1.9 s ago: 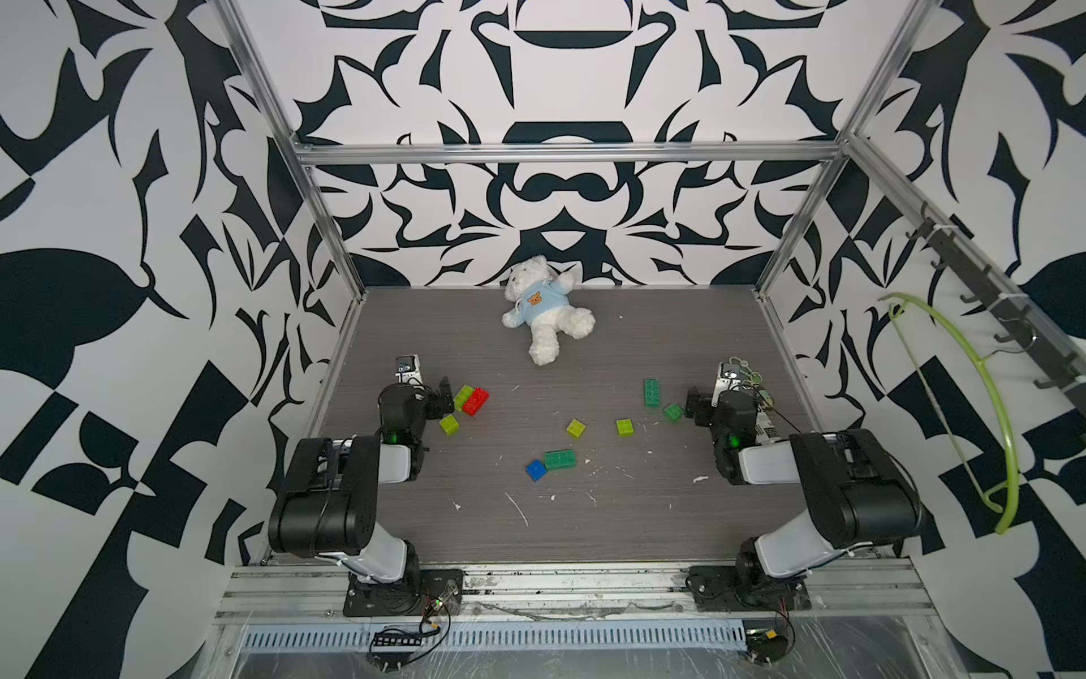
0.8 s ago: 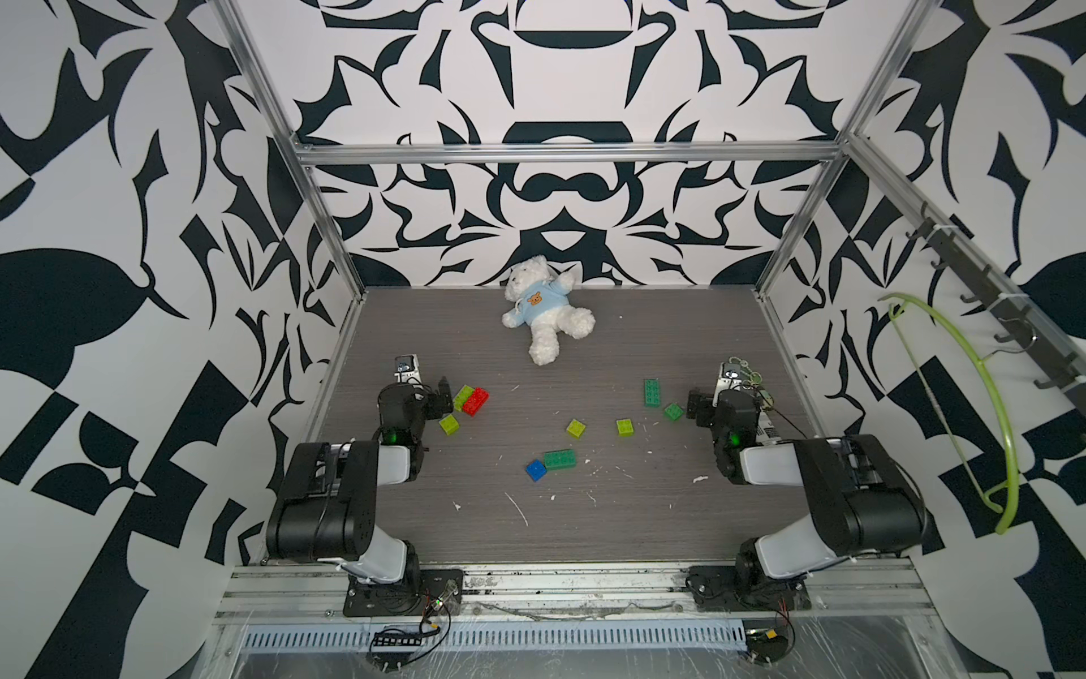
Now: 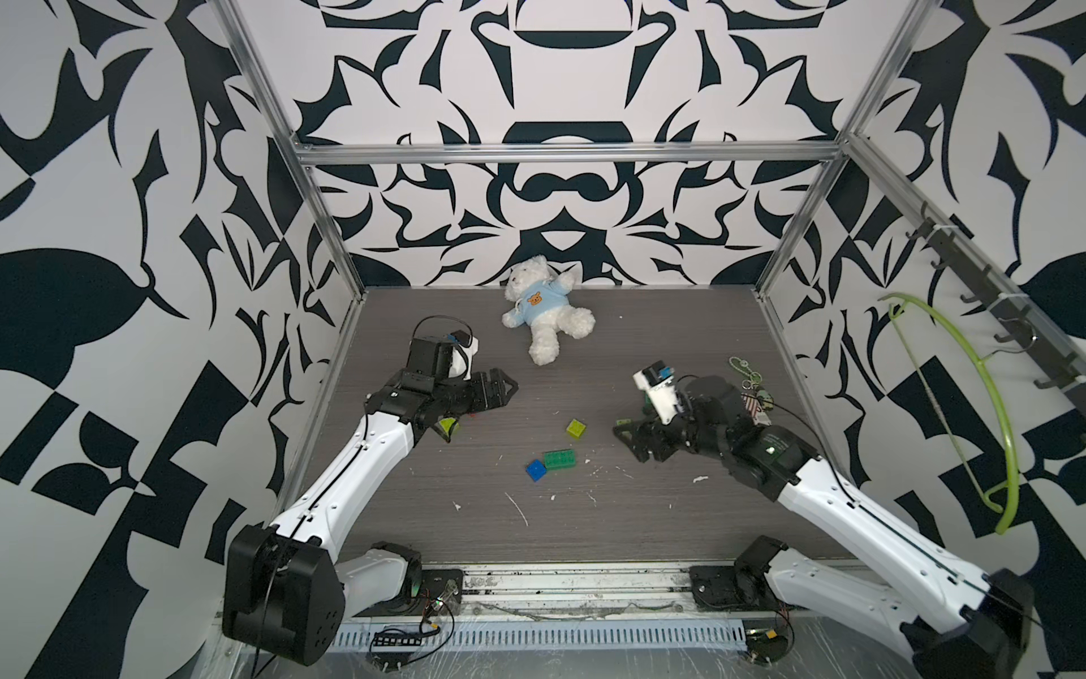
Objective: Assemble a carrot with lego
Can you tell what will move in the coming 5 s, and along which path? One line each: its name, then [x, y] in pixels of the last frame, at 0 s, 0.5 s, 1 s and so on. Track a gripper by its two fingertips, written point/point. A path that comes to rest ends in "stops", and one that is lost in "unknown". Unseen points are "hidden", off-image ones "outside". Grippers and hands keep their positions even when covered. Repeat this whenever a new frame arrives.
small blue brick: [536, 469] [536, 469] [536, 469] hidden hidden [562, 499] stops
robot's left gripper: [483, 395]/[516, 386] [464, 421]/[499, 410] [453, 412]/[490, 402] [443, 408]/[482, 399] [436, 404]/[475, 394] [441, 396]/[478, 387] [443, 399]/[480, 389] [457, 400]/[492, 391] [490, 398]/[524, 398] stops
robot's right gripper: [613, 430]/[640, 411] [558, 468]/[577, 446] [537, 506]/[558, 487] [523, 486]/[545, 468] [523, 483]/[532, 473] [553, 508]/[555, 494] [562, 516]/[563, 491] [606, 431]/[625, 410] [665, 421]/[693, 411] [660, 422]/[681, 410] [660, 419]/[676, 408]

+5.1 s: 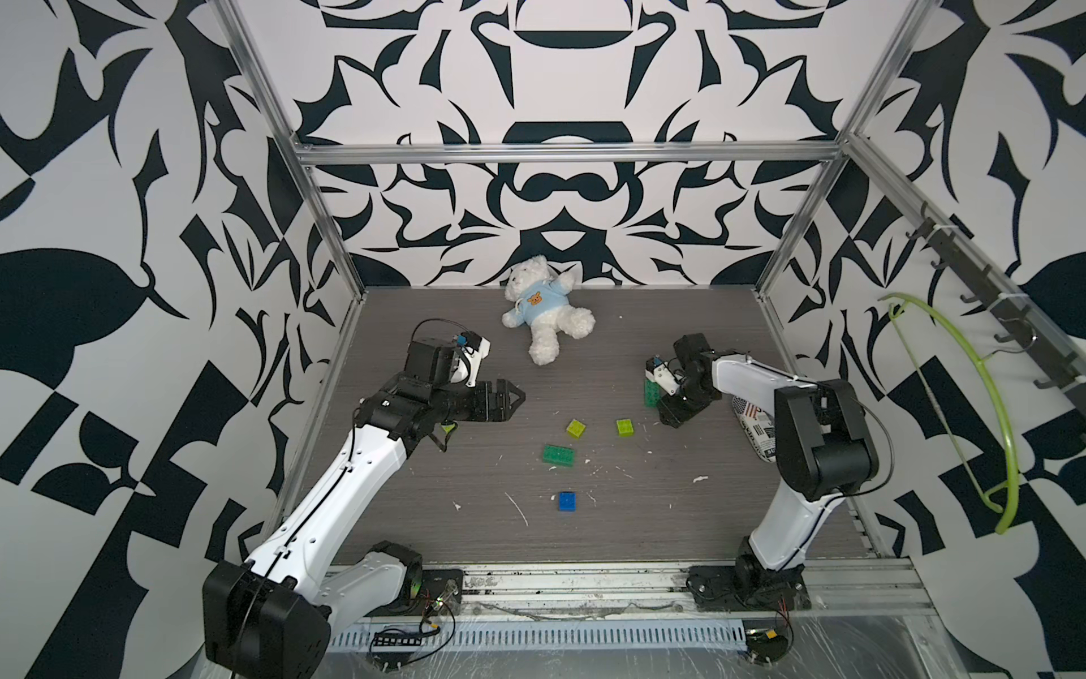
robot's left gripper: [489, 397]/[524, 397] [484, 397]/[521, 399] [445, 397]/[485, 390] stops
robot's right gripper: [661, 419]/[676, 408] [662, 413]/[673, 406] [580, 492]/[582, 476] [567, 504]/[567, 489] stops

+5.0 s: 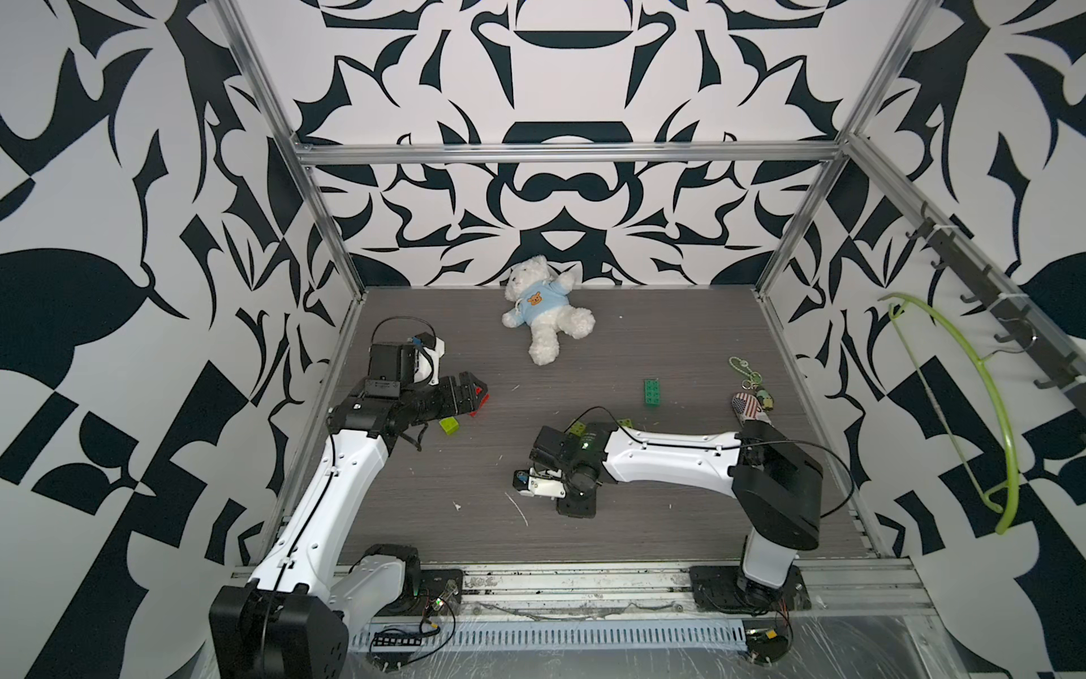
long dark green brick: hidden hidden [558, 455] [558, 455] [561, 458] [581, 478] [573, 494] [568, 497] stops
robot's left gripper: [449, 397]/[485, 388] [449, 397]/[485, 388] [449, 397]/[485, 388] [446, 396]/[483, 386] [448, 396]/[484, 387] [473, 392]/[506, 400] [486, 419]/[504, 449] [488, 437]/[502, 471] stops
robot's right gripper: [567, 512]/[568, 496] [565, 520]/[567, 489] [560, 453]/[572, 423] [553, 469]/[561, 444] [554, 462]/[558, 450] [576, 493]/[577, 478] [571, 505]/[571, 489] [566, 507]/[565, 492] stops

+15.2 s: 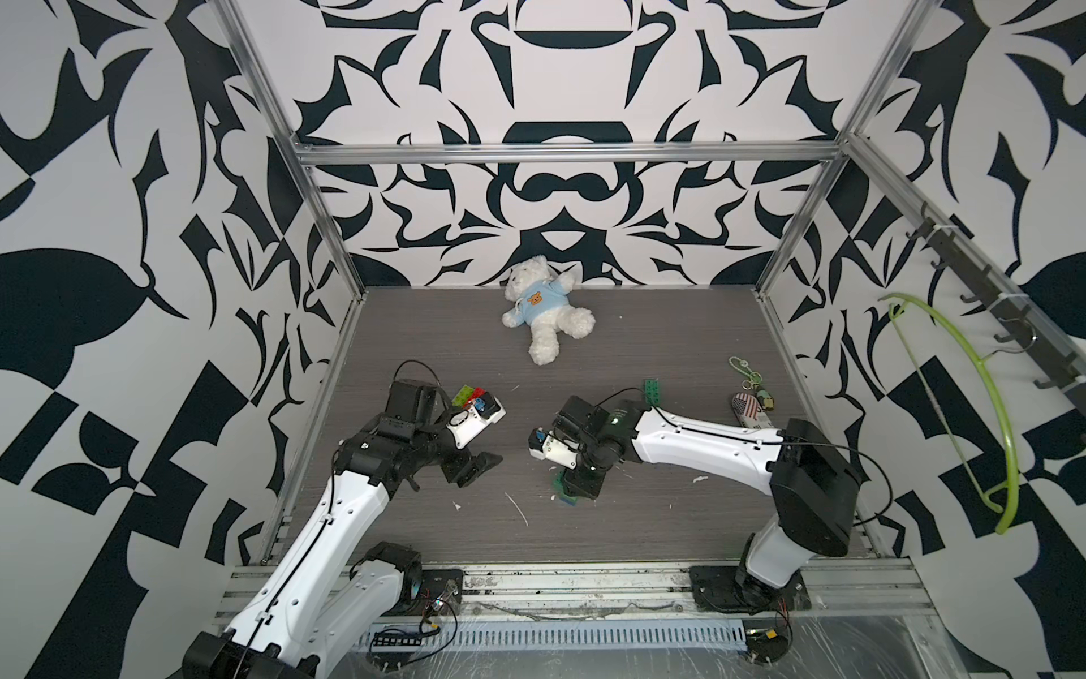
robot's left gripper: [482, 427]/[500, 460] [482, 427]/[500, 460] [482, 427]/[500, 460] [482, 427]/[500, 460] [482, 428]/[500, 460] [478, 422]/[499, 454] [442, 395]/[480, 412] [451, 396]/[478, 400] [468, 395]/[488, 401] [482, 399]/[500, 408] [480, 397]/[499, 407]
robot's right gripper: [565, 493]/[570, 480] [565, 495]/[571, 483] [564, 495]/[570, 483] [562, 495]/[571, 483] [561, 495]/[570, 484] [546, 491]/[554, 476] [542, 494]/[550, 461] [554, 430]/[570, 406] [558, 434]/[574, 412] stops

